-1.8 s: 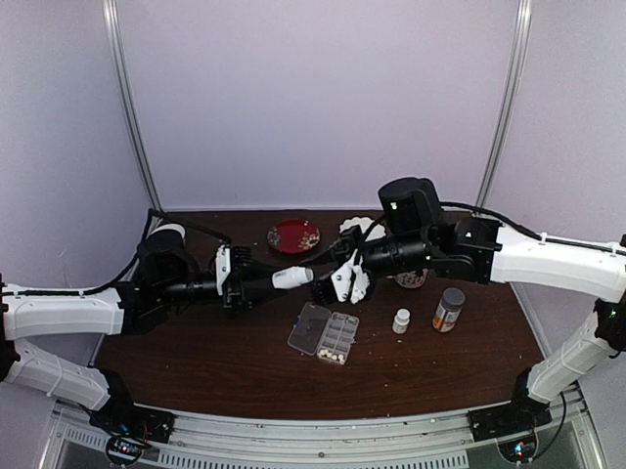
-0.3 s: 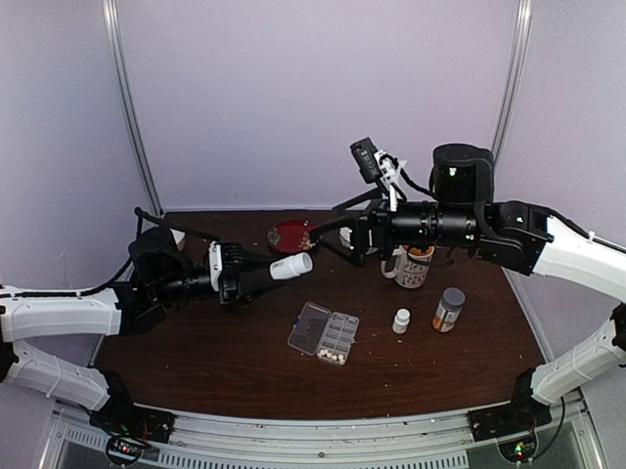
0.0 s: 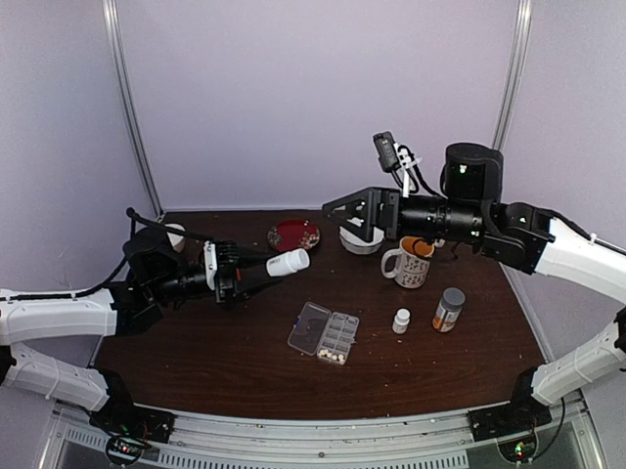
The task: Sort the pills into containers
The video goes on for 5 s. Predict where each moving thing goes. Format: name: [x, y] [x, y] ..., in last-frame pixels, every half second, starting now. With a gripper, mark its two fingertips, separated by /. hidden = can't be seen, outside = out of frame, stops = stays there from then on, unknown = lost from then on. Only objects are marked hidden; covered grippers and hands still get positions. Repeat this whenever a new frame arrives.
robot's right gripper: [324, 209]/[347, 207] [341, 152]/[351, 175] [387, 86]/[364, 112] [403, 102]/[374, 132] [359, 166]/[366, 185] [349, 198]/[367, 210] [327, 232]/[347, 237] [306, 242]/[322, 244] [293, 249]/[307, 251] [289, 254]/[300, 255] [291, 260]/[297, 258]

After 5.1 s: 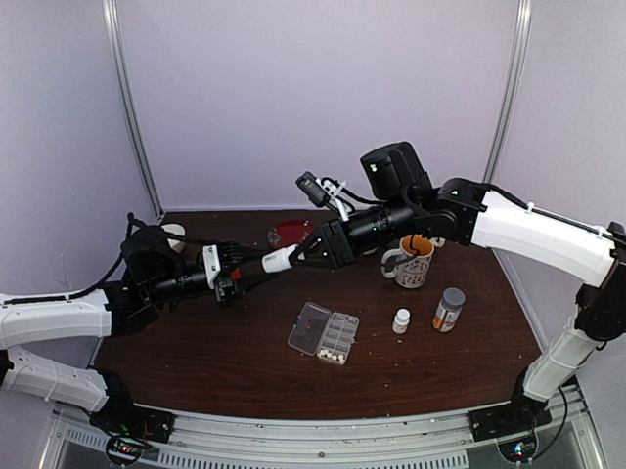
white pill bottle: [282, 259] [284, 260] [286, 262] [288, 263] [291, 265] [292, 268] [294, 267] [295, 264] [293, 264] [286, 264] [278, 263]
white bottle cap: [297, 254] [299, 254] [302, 255] [304, 257] [307, 259] [310, 262] [312, 262] [313, 260] [314, 258] [318, 254] [326, 253]
robot's left gripper: [273, 255]/[277, 273] [277, 257]/[280, 274] [278, 260]/[281, 277] [280, 261]/[283, 278] [283, 263]/[286, 279] [285, 265]/[287, 281] [285, 265]/[287, 281] [288, 261]/[289, 275] [287, 262]/[286, 276] [279, 261]/[279, 275] [272, 260]/[272, 276]
robot's right gripper: [291, 261]/[297, 257] [296, 264]/[297, 253] [300, 267]/[298, 252] [303, 269]/[298, 252] [306, 269]/[300, 253] [310, 270]/[303, 255] [311, 268]/[303, 255] [314, 260]/[306, 249] [313, 260]/[306, 248] [320, 256]/[313, 244] [328, 255]/[321, 243]

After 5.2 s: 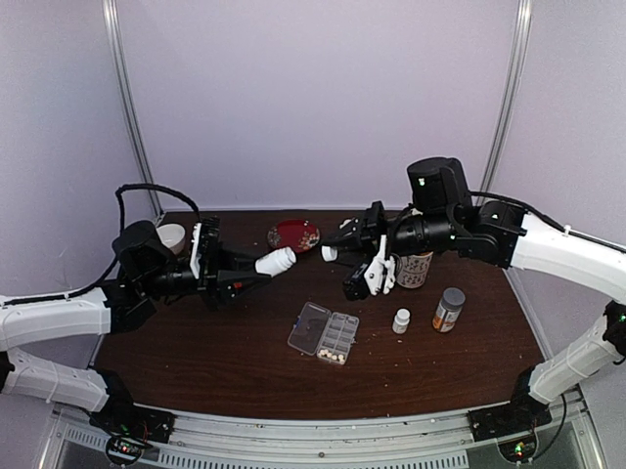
white pill bottle: [276, 262] [261, 255] [262, 252] [258, 244] [257, 241] [256, 239] [257, 240] [260, 244] [265, 253] [276, 267] [287, 287]
white bottle cap: [329, 253] [337, 248] [336, 240] [345, 236] [348, 238] [351, 238] [355, 241] [354, 252] [352, 268] hidden hidden
robot's left gripper: [269, 260]/[269, 275] [255, 253]/[256, 270] [255, 251]/[257, 267] [251, 243]/[254, 259] [249, 239]/[253, 255] [249, 239]/[253, 254] [249, 239]/[253, 255] [253, 244]/[257, 259] [257, 253]/[261, 268] [267, 265]/[270, 279] [280, 289]/[282, 303]
robot's right gripper: [331, 256]/[325, 243] [339, 253]/[335, 238] [337, 248]/[337, 232] [343, 243]/[348, 231] [346, 241]/[353, 231] [346, 242]/[354, 234] [353, 244]/[362, 238] [353, 252]/[362, 247] [351, 270]/[360, 266] [354, 286]/[363, 281] [363, 303]/[372, 298]

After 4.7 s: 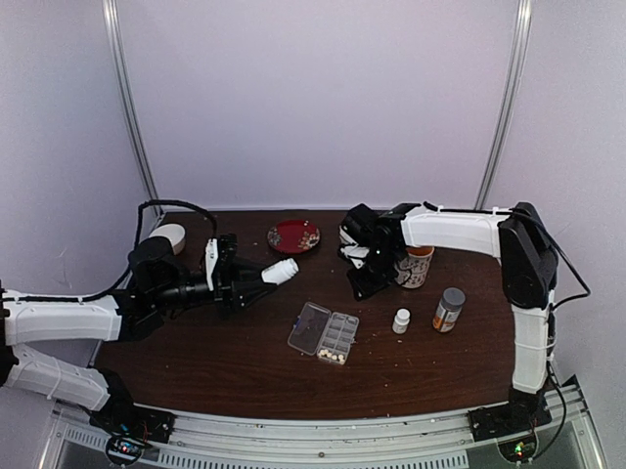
white pill bottle: [280, 272] [291, 294] [298, 307] [302, 314] [306, 322] [310, 328] [313, 332] [316, 336] stops
robot's left gripper: [272, 272]/[275, 286] [283, 294]/[286, 307] [289, 307]/[292, 319] [292, 322]/[294, 333] [298, 327]/[300, 338] [303, 326]/[305, 337] [308, 329]/[309, 340] [310, 336]/[311, 347] stops
robot's right gripper: [360, 296]/[369, 292] [364, 305]/[372, 300] [364, 317]/[380, 307] [359, 297]/[374, 289] [351, 310]/[365, 303] [343, 307]/[355, 301] [326, 313]/[334, 308] [319, 319]/[319, 319] [319, 331]/[319, 331] stops

